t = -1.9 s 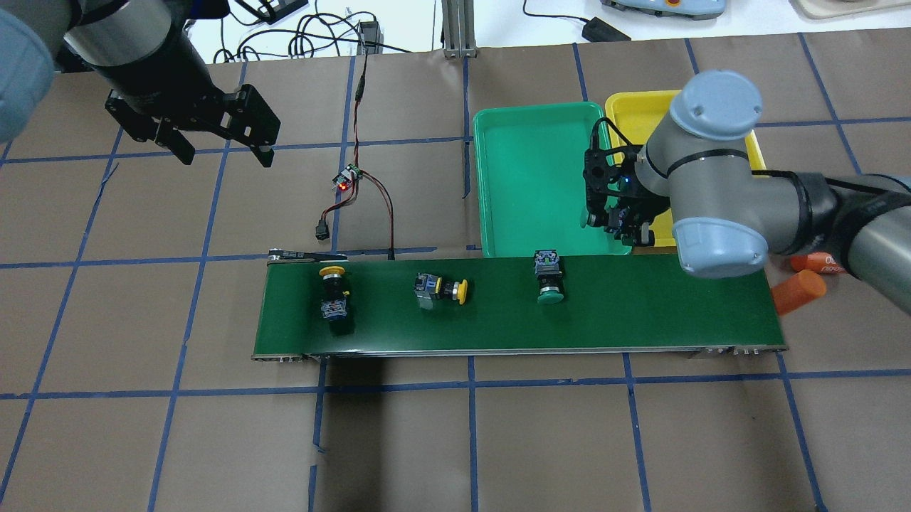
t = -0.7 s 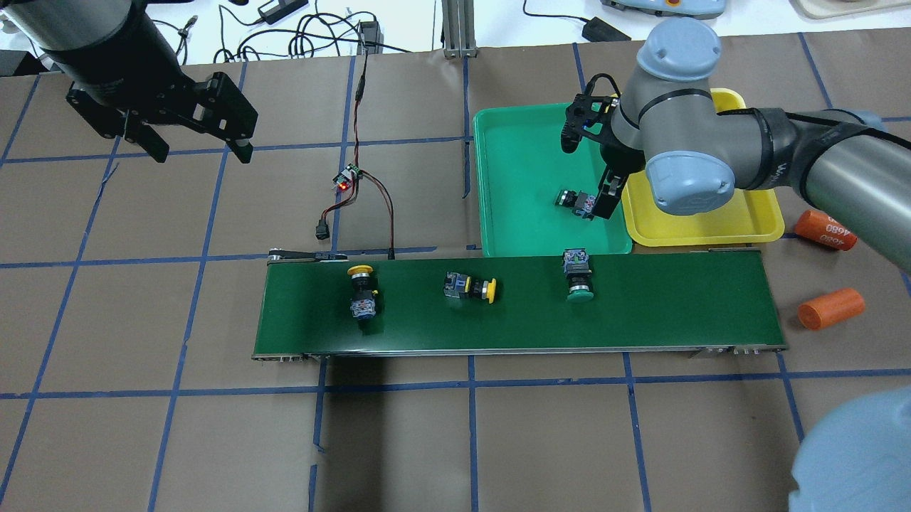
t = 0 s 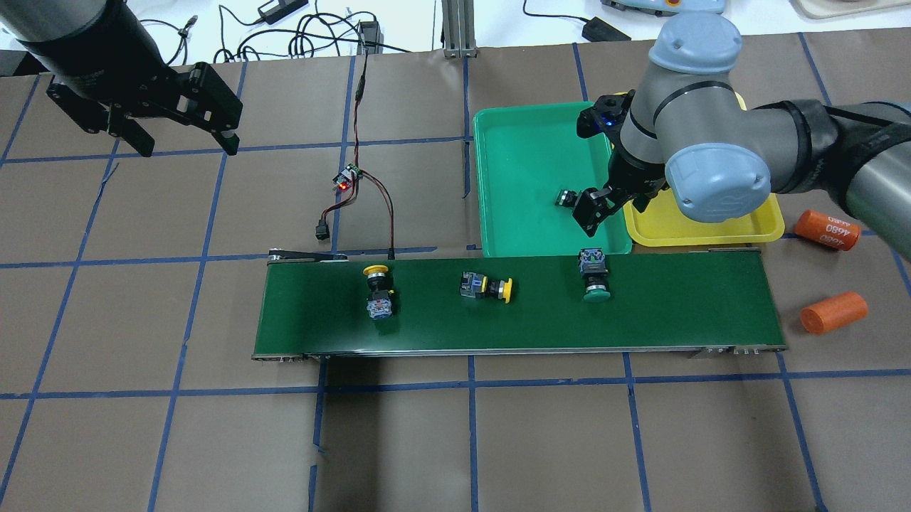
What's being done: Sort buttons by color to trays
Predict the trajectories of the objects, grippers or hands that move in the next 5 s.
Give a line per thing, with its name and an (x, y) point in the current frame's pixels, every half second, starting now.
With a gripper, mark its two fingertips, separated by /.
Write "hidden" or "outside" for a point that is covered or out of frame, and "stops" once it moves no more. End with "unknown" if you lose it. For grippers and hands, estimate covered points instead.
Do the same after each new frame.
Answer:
green push button: (595, 274) (607, 274) (607, 277) (604, 260) (590, 214) (569, 181) (564, 207) (562, 224) stops
yellow push button: (487, 287) (498, 287) (509, 287) (520, 287) (532, 286) (543, 286) (555, 286) (565, 286) (576, 285) (590, 284) (601, 284)
yellow push button: (379, 292) (390, 292) (401, 292) (412, 291) (423, 290) (435, 290) (446, 290) (455, 290) (467, 289) (480, 289) (492, 289)
robot's right gripper: (589, 229)/(635, 208) (580, 268)/(629, 252) (583, 286)/(623, 272) (594, 272)/(614, 264) (578, 207)/(597, 198) (562, 176)/(580, 167) (555, 179)/(596, 158) (583, 201)/(621, 172) (640, 251)/(658, 206) (644, 298)/(650, 245) (626, 315)/(634, 261)

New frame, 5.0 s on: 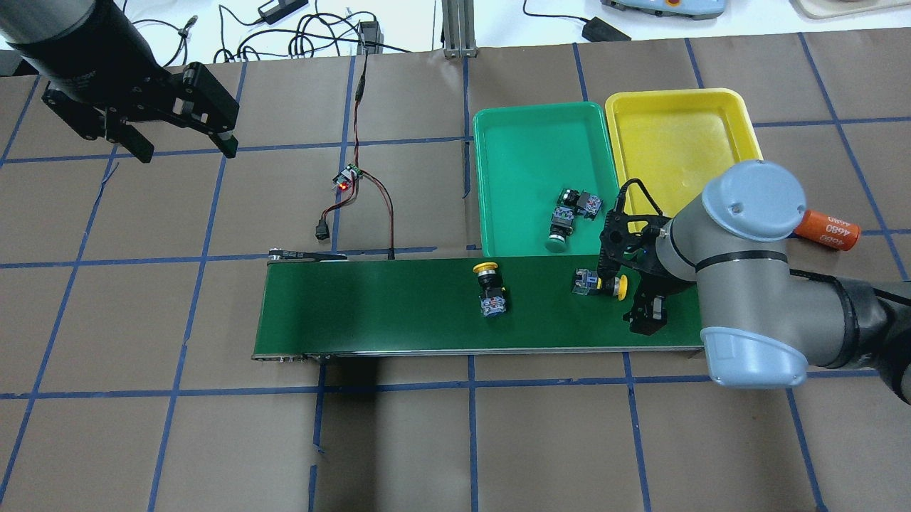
yellow push button: (601, 284) (608, 283) (620, 279) (626, 237) (646, 221) (667, 206) (688, 191) hidden hidden hidden hidden
yellow push button: (491, 289) (501, 289) (512, 289) (521, 287) (530, 287) (540, 287) (549, 287) (559, 287) (570, 287) (578, 287) (585, 282)
robot's right gripper: (628, 314)/(636, 260) (618, 316)/(626, 264) (618, 292)/(623, 262) (626, 247)/(629, 230) (656, 186)/(659, 171) (690, 190)/(693, 170) (683, 207)/(696, 166) (639, 247)/(674, 214) (606, 294)/(656, 275) (569, 298)/(621, 285) (571, 300)/(612, 289)

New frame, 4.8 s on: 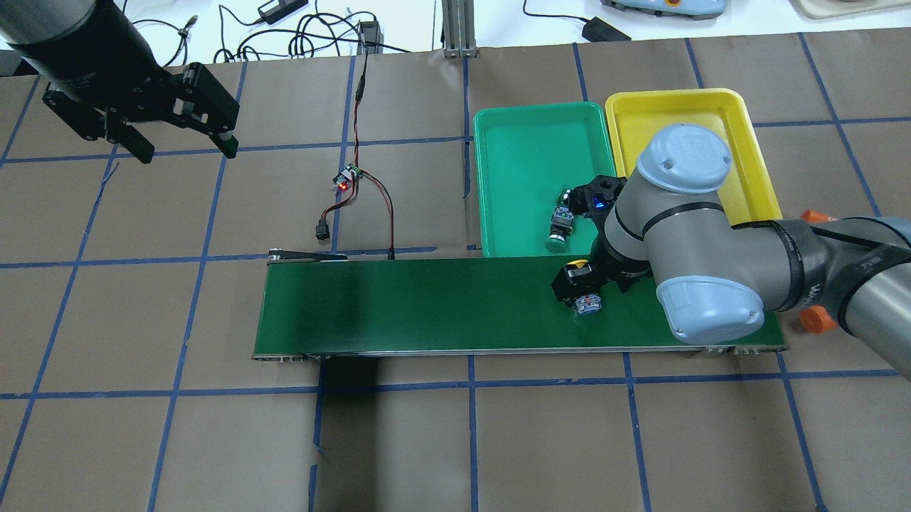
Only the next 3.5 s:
yellow push button: (582, 287) (591, 273) (606, 238) (646, 200) (672, 201) (668, 215) stops
robot's right gripper: (567, 299)/(616, 287) (583, 297)/(605, 291) (596, 250)/(617, 242) (650, 207)/(668, 196) (674, 210)/(697, 192) (681, 192)/(724, 164) (623, 216)/(690, 194) (611, 221)/(693, 213)

